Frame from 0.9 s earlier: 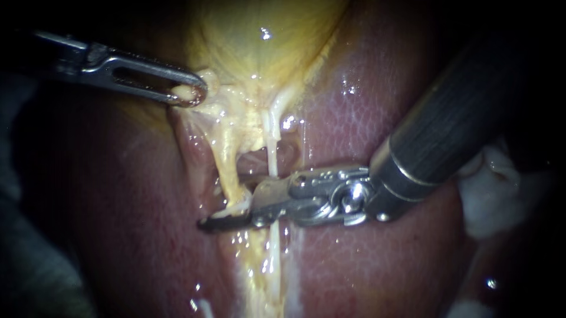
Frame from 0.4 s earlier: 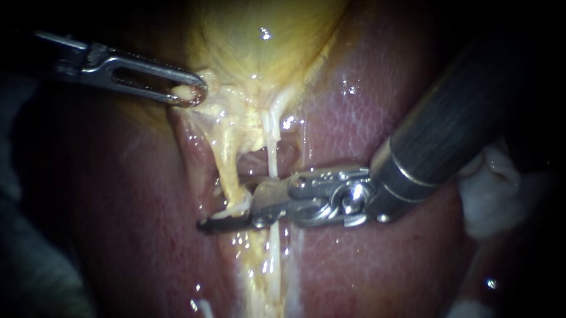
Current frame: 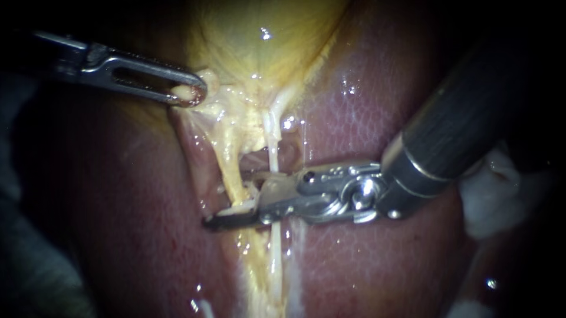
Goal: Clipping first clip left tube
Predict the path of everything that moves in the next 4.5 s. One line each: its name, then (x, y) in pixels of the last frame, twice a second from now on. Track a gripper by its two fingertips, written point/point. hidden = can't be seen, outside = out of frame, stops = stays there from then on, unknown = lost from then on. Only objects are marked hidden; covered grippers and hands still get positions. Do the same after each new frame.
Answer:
white surgical clip: (239, 198) (251, 188) (246, 198) (240, 214) (235, 229) (233, 231) (228, 226) (227, 226) (225, 228) (224, 230)
right gripper: (203, 223)/(223, 180) (218, 214)/(240, 165) (212, 228)/(229, 180) (209, 245)/(217, 202) (207, 258)/(210, 219) (206, 259)/(206, 222) (200, 253)/(200, 217) (196, 253)/(197, 216) (195, 247)/(196, 224) (195, 243)/(195, 230)

